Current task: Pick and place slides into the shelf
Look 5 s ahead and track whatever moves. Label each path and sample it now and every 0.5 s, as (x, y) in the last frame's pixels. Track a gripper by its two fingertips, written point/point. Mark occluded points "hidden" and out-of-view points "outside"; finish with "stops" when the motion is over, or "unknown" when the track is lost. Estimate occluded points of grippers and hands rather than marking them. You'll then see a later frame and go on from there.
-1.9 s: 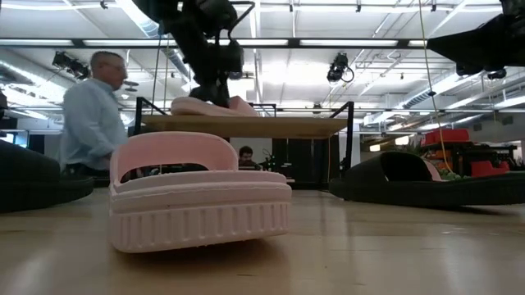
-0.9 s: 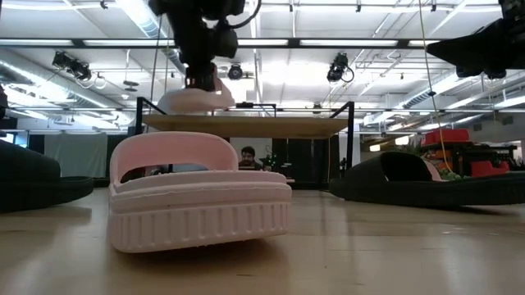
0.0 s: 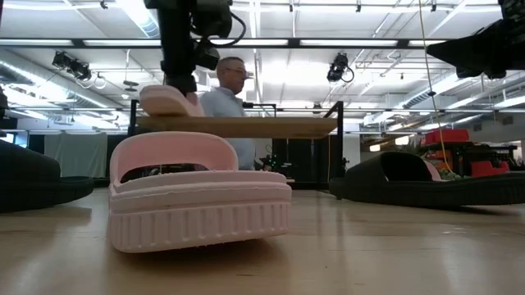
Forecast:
wooden shelf with black frame: (236, 142) (232, 142) (226, 143) stops
robot's left gripper: (182, 100)/(182, 101) (178, 99)/(179, 99) (176, 101)/(177, 105) (178, 90)/(176, 98) (178, 92)/(176, 100) (174, 99)/(173, 106) (181, 86)/(180, 94) (202, 34)/(205, 40) (211, 4)/(215, 7) (210, 6)/(214, 8) (207, 8)/(210, 10)
robot's right gripper: (428, 50)/(427, 50) (428, 50)/(427, 50) (428, 50)/(427, 50) (428, 50)/(427, 50) (428, 50)/(427, 50) (428, 50)/(427, 50) (429, 62)/(428, 63) (431, 31)/(423, 36) (393, 118)/(397, 116) (393, 158)/(409, 157) (395, 164)/(414, 165)

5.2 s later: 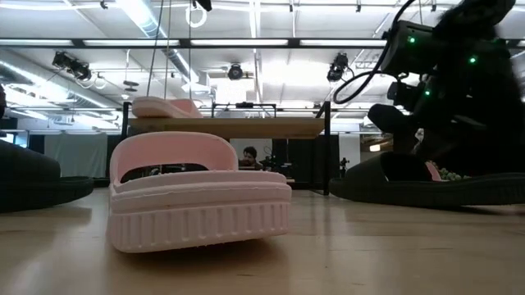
pink slide sandal: (450, 179) (447, 178) (446, 169) (443, 153) (421, 100) (364, 63) (300, 54) (289, 82) (278, 107) (271, 107) (282, 109)
robot's left gripper: (206, 9)/(209, 11) (206, 9)/(209, 11) (206, 9)/(209, 11) (199, 13)/(201, 14) (198, 14)/(201, 15) (198, 14)/(200, 15) (195, 15)/(197, 16) stops
robot's right gripper: (395, 165)/(414, 166) (398, 171)/(412, 169) (399, 168)/(401, 168) (395, 145)/(395, 145) (388, 76)/(389, 76) (346, 26)/(348, 27) (267, 39)/(269, 39) (257, 79)/(258, 79) (254, 94)/(260, 96) (247, 98)/(255, 100) (260, 110)/(267, 111)

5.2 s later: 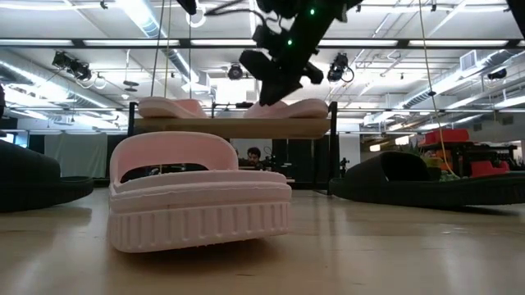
pink slide sandal: (285, 110) (285, 110) (285, 110) (283, 110) (280, 110) (279, 110) (276, 110) (271, 110) (261, 104) (240, 90) (224, 100)
robot's left gripper: (192, 15)/(194, 15) (200, 63)/(203, 64) (253, 83)/(260, 84) (271, 100)/(282, 101) (255, 101)/(266, 105) (255, 98)/(265, 102) (248, 103)/(259, 107) (247, 108)/(257, 110) (254, 108)/(255, 108) (241, 69)/(242, 69) (219, 90)/(220, 90)
robot's right gripper: (262, 104)/(269, 104) (299, 61)/(304, 58) (362, 34)/(368, 33) (387, 69)/(393, 66) stops

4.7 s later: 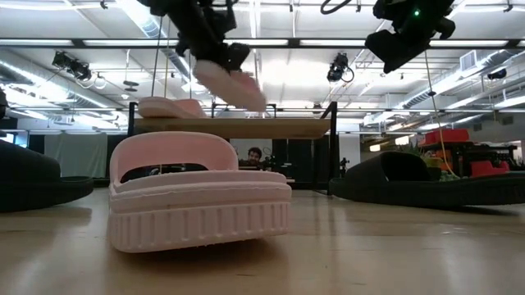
pink slide sandal: (231, 86) (221, 103) (215, 108) (216, 106) (216, 105) (213, 109) stops
robot's left gripper: (229, 76)/(229, 76) (213, 98)/(213, 98) (205, 106)/(209, 108) (210, 86)/(216, 90) (200, 94)/(207, 97) (207, 98)/(214, 100) (214, 96)/(220, 98) (258, 76)/(260, 75) (226, 57)/(223, 38) (177, 165)/(172, 165) (185, 170)/(189, 171)
robot's right gripper: (386, 72)/(392, 69) (386, 72)/(392, 70) (386, 72)/(392, 70) (386, 72)/(392, 70) (386, 72)/(392, 70) (386, 72)/(392, 70) (386, 72)/(392, 70) (386, 73)/(392, 71) (383, 82)/(389, 80) (378, 106)/(382, 106) (394, 119)/(396, 119)

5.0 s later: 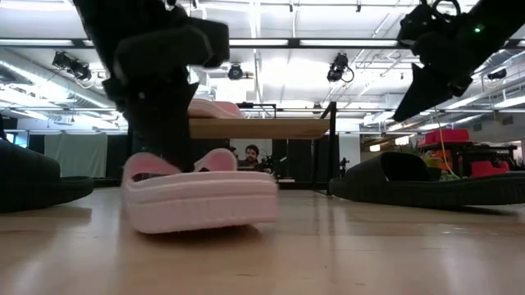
pink slide sandal: (198, 192) (226, 187) (226, 187) (228, 172) (247, 93) (290, 35) (281, 97) (269, 105) (265, 109) stops
robot's left gripper: (188, 167)/(193, 168) (229, 100)/(231, 100) (223, 113)/(230, 117) (207, 154)/(215, 165) (253, 82)/(254, 83) (281, 33)/(281, 33) (286, 83)/(286, 83) (271, 98)/(271, 98) (262, 101)/(263, 106) (271, 100)/(271, 100) (298, 80)/(298, 80)

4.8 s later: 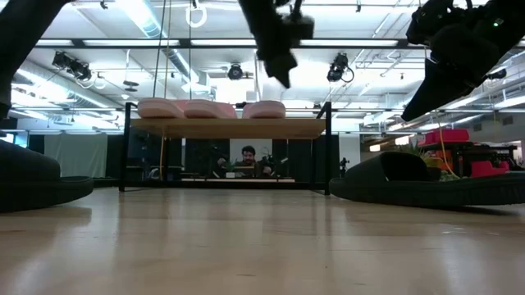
pink slide sandal: (263, 110) (263, 110) (262, 110) (258, 110) (257, 111) (257, 111) (253, 111) stops
robot's left gripper: (288, 86)/(288, 86) (303, 86)/(303, 86) (291, 108)/(292, 108) (272, 106)/(272, 106) (297, 88)/(297, 89) (304, 98)/(304, 98) (285, 111)/(285, 111) (287, 110)/(287, 110) (300, 30)/(300, 30) (268, 3)/(268, 3) (242, 54)/(242, 54)
robot's right gripper: (404, 118)/(405, 119) (404, 118)/(405, 119) (404, 118)/(405, 119) (405, 119)/(406, 120) (405, 119)/(406, 120) (403, 119)/(403, 119) (398, 121)/(399, 120) (398, 122)/(399, 120) (401, 121)/(401, 120) outside outside

